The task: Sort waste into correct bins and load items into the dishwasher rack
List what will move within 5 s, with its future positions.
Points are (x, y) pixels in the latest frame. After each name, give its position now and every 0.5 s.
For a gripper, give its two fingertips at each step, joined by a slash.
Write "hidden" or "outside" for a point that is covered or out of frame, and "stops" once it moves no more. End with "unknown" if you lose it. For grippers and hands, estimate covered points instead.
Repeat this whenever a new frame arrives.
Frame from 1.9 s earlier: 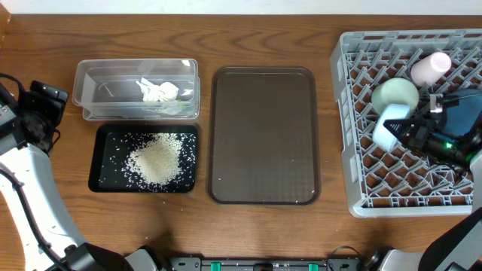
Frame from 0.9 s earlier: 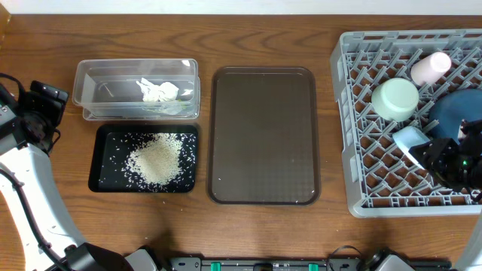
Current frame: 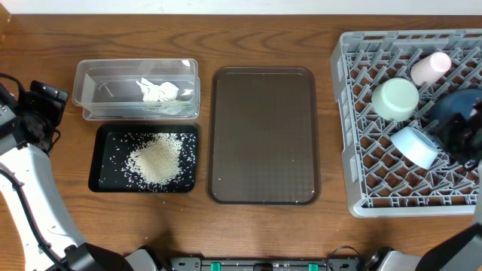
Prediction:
light blue bowl: (414, 148) (410, 150) (409, 151) (409, 151) (409, 151) (409, 150) (410, 150) (409, 151) stops
right gripper: (433, 135)/(441, 123) (414, 149)/(431, 129) (408, 148)/(428, 129) (405, 147)/(429, 128) (406, 149)/(426, 137) (411, 154)/(423, 137) (416, 160)/(419, 135) (418, 163)/(418, 136) (418, 165)/(418, 139) (417, 167)/(418, 142) (426, 161)/(423, 136)

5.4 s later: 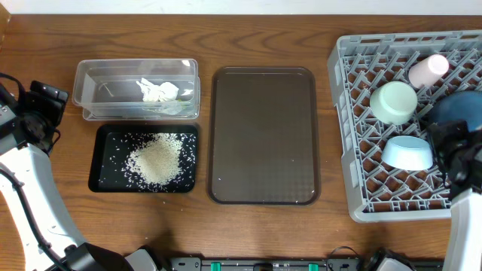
right gripper: (435, 156)/(428, 129) (413, 161)/(404, 137) (395, 172)/(411, 152) (377, 184)/(418, 168) (362, 193)/(423, 180) (360, 195)/(417, 182) (345, 185)/(393, 173) (341, 170)/(383, 162) (347, 156)/(389, 154) (351, 153)/(393, 152) (354, 153)/(397, 153)

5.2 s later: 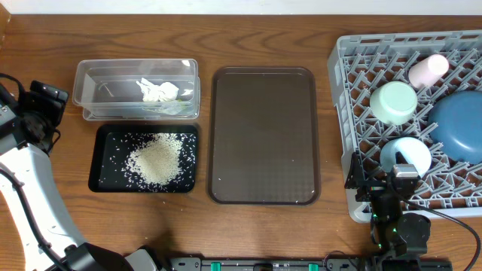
left gripper: (35, 84)/(66, 94) (73, 97)/(99, 113) (111, 111)/(133, 133) (140, 124)/(160, 148) (131, 133)/(160, 148) (122, 142)/(160, 147) (115, 149)/(160, 147) stops

